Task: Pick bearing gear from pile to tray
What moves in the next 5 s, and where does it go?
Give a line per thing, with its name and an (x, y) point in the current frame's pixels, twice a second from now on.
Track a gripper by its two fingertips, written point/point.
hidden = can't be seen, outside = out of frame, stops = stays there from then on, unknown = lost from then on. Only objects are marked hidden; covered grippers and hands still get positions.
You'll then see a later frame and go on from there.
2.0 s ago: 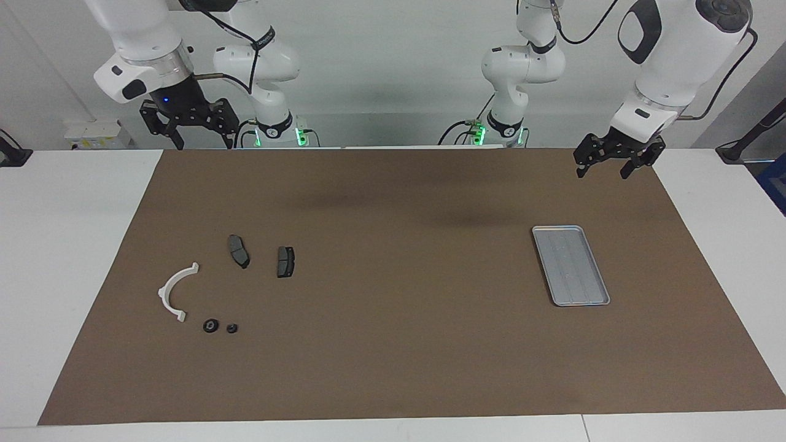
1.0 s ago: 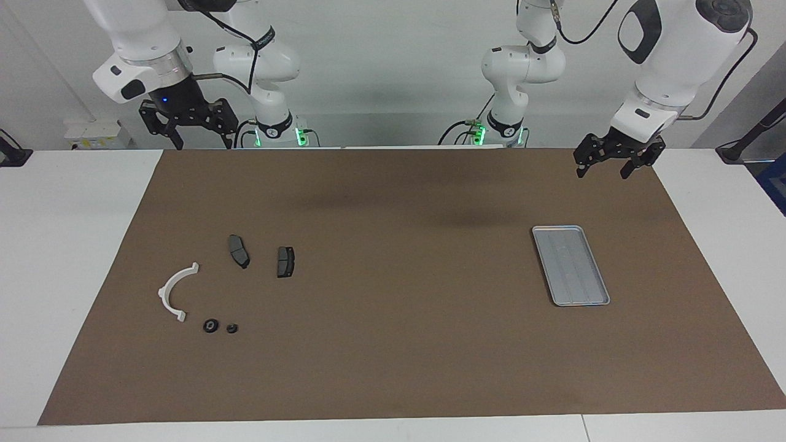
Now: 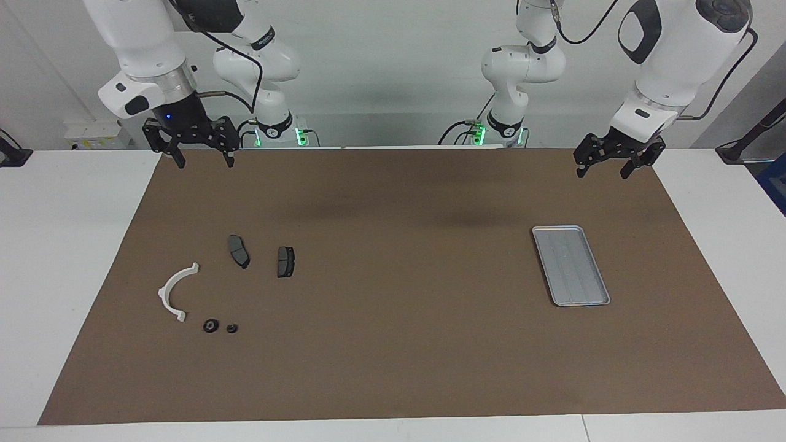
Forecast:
small black bearing gear: (232, 328) (232, 328) (232, 328) (232, 328) (232, 328) (232, 328) (232, 328) (232, 328) (232, 328) (233, 327) (236, 308)
robot's right gripper: (184, 164)/(229, 163) (199, 212)/(241, 213) (212, 259)/(250, 262) (215, 288)/(251, 291) (217, 308)/(247, 322) (220, 310)/(243, 331) (220, 310)/(239, 331) (224, 316)/(236, 330) (226, 320)/(231, 326) (226, 319)/(231, 326) (230, 303)/(236, 308)

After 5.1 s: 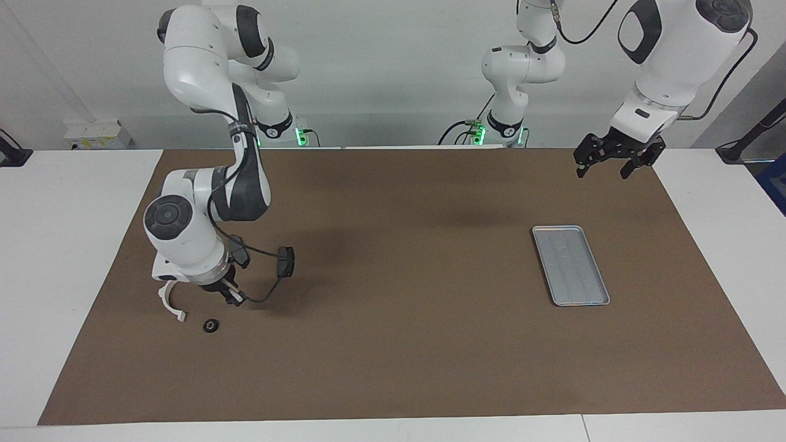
small black bearing gear: (237, 303) (259, 241) (346, 187) (399, 185) (402, 200) (399, 215) (402, 222) stops
robot's left gripper: (583, 174)/(623, 175) (583, 174)/(623, 175) (583, 174)/(623, 175) (583, 174)/(623, 175) (583, 174)/(623, 175) (583, 176)/(624, 176) (576, 189)/(616, 188) (574, 188)/(613, 188) (574, 192)/(613, 192) (573, 194)/(612, 193) (535, 208)/(573, 204)
robot's right gripper: (231, 294)/(237, 300) (257, 233)/(265, 238) (345, 180)/(354, 184) (398, 181)/(406, 185) (400, 198)/(407, 201) (398, 213)/(404, 217) (400, 220)/(406, 224) (402, 222)/(409, 225) (400, 225)/(408, 229) (393, 221)/(414, 232) (367, 222)/(398, 237)

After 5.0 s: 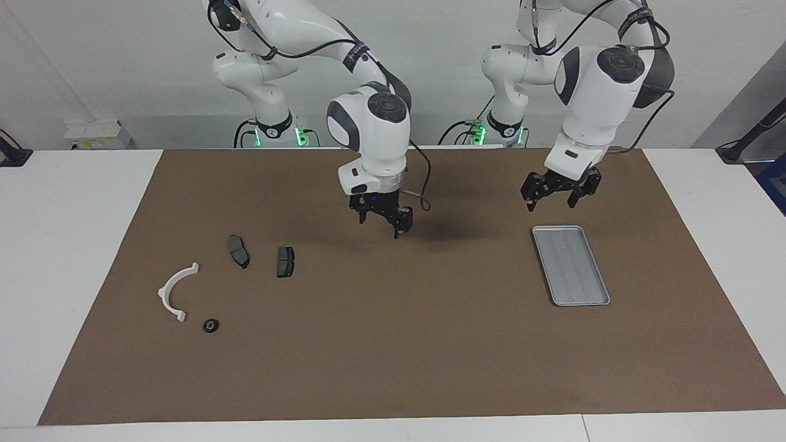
small black bearing gear: (403, 227) (403, 227) (403, 227) (403, 227) (403, 227) (403, 227) (403, 227) (403, 227) (410, 230) (456, 236) (554, 241)
larger black bearing gear: (211, 325) (211, 325) (211, 325) (211, 325) (211, 325) (211, 325) (211, 325) (211, 325) (211, 325) (211, 324) (213, 302)
robot's left gripper: (532, 209)/(569, 205) (476, 227)/(512, 222) (428, 249)/(461, 244) (395, 239)/(427, 234) (392, 233)/(422, 229) (389, 231)/(419, 228) (387, 230)/(417, 227) (393, 232)/(413, 230) (400, 233)/(408, 232) (455, 239)/(463, 238) (561, 244)/(570, 244)
robot's right gripper: (363, 223)/(395, 237) (282, 246)/(322, 250) (211, 263)/(251, 266) (192, 294)/(230, 297) (197, 314)/(230, 318) (197, 319)/(229, 325) (199, 320)/(228, 327) (197, 321)/(221, 327) (202, 324)/(217, 329) (204, 325)/(216, 328) (205, 302)/(218, 305)

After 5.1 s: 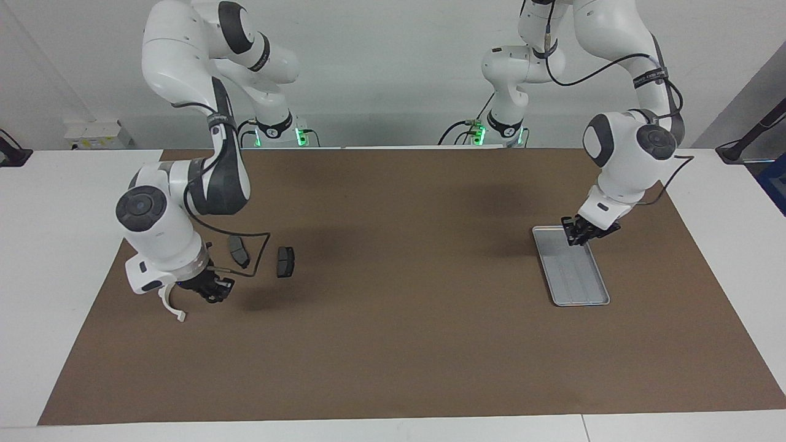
larger black bearing gear: (214, 297) (261, 251) (335, 213) (389, 205) (398, 217) (397, 230) stops
robot's left gripper: (574, 243)/(583, 243) (572, 248)/(581, 248) (564, 251)/(572, 251) (561, 251)/(569, 251) (560, 251)/(568, 251) (557, 252)/(575, 252) (555, 250)/(585, 251) (535, 252)/(566, 252) (469, 248)/(501, 245) (410, 232)/(442, 229) (388, 239)/(418, 235)
robot's right gripper: (206, 293)/(220, 296) (232, 238)/(247, 242) (326, 199)/(339, 204) (387, 204)/(398, 210) (394, 218)/(404, 223) (392, 232)/(401, 238) (392, 232)/(401, 239) (375, 238)/(399, 256) (324, 246)/(356, 261) (235, 251)/(277, 253) (218, 244)/(262, 244)

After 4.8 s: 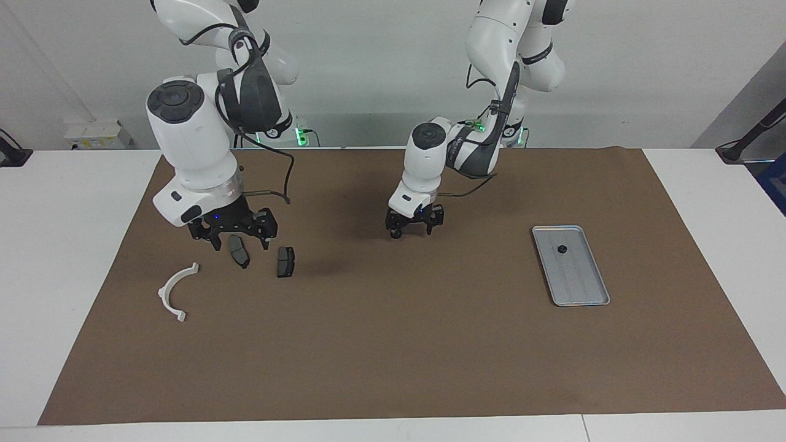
larger black bearing gear: (395, 232) (395, 232) (395, 232) (395, 232) (395, 232) (395, 232) (395, 232) (395, 232) (405, 240) (458, 264) (520, 266)
robot's left gripper: (396, 237)/(426, 234) (384, 236)/(414, 232) (379, 229)/(408, 226) (383, 230)/(411, 227) (384, 232)/(411, 228) (387, 233)/(409, 230) (387, 234)/(409, 231) (389, 236)/(406, 233) (398, 242)/(410, 241) (451, 268)/(462, 266) (522, 271)/(535, 269)
robot's right gripper: (220, 247)/(264, 247) (219, 244)/(263, 243) (221, 239)/(265, 238) (213, 223)/(258, 222) (199, 189)/(246, 185) (192, 165)/(239, 161) (201, 161)/(246, 156) (202, 162)/(247, 158) (201, 166)/(246, 161) stops

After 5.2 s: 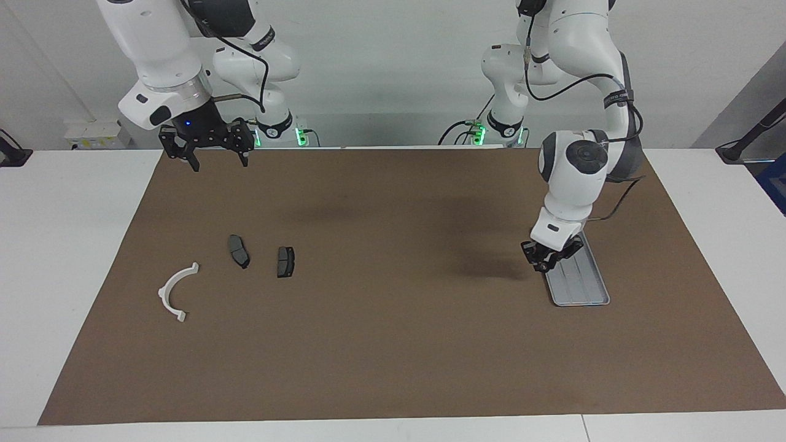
larger black bearing gear: (542, 266) (580, 262) (576, 264) (569, 269) stops
robot's left gripper: (539, 269)/(551, 267) (576, 263)/(589, 262) (572, 266)/(584, 266) (567, 272)/(579, 272) (562, 273)/(578, 273) (562, 266)/(596, 265) (555, 244)/(590, 238) (599, 167)/(636, 161) (609, 166)/(645, 160) (608, 160)/(646, 155) (604, 160)/(642, 156)

